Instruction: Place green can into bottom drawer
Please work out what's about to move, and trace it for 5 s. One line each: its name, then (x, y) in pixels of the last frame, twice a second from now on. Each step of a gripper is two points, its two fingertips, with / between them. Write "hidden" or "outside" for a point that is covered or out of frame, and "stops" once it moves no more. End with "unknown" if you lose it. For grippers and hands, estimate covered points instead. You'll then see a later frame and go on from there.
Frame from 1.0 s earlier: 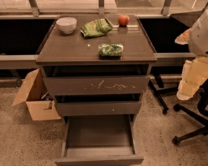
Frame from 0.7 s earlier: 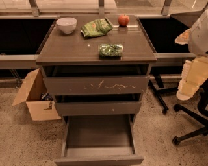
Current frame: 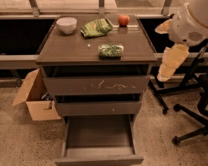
green can: (111, 51) (111, 51) (111, 51) (111, 51) (111, 51) (110, 52) (109, 51) (106, 54) (101, 66) (101, 74) (106, 91)
robot gripper: (162, 79)/(156, 30) (139, 69)/(136, 26) (127, 67)/(124, 28) (122, 67)/(119, 32) (117, 66)/(114, 37) (111, 63)/(109, 42) (108, 59)/(106, 43) (105, 63)/(104, 46) (99, 76)/(99, 57) (99, 83)/(98, 65) (105, 100)/(103, 82)

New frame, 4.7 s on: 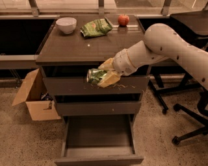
green can: (102, 77) (109, 99) (111, 110) (112, 116) (113, 123) (115, 129) (116, 132) (115, 133) (115, 131) (114, 130) (114, 130)
robot gripper: (100, 86)/(99, 68) (107, 107)/(105, 90) (110, 118)/(108, 101) (110, 124)/(109, 107) (112, 131)/(110, 115) (115, 136)/(112, 122) (116, 139)/(112, 125) (115, 139)/(112, 126) (114, 137)/(112, 125) (113, 136)/(112, 124) (113, 136)/(113, 124)

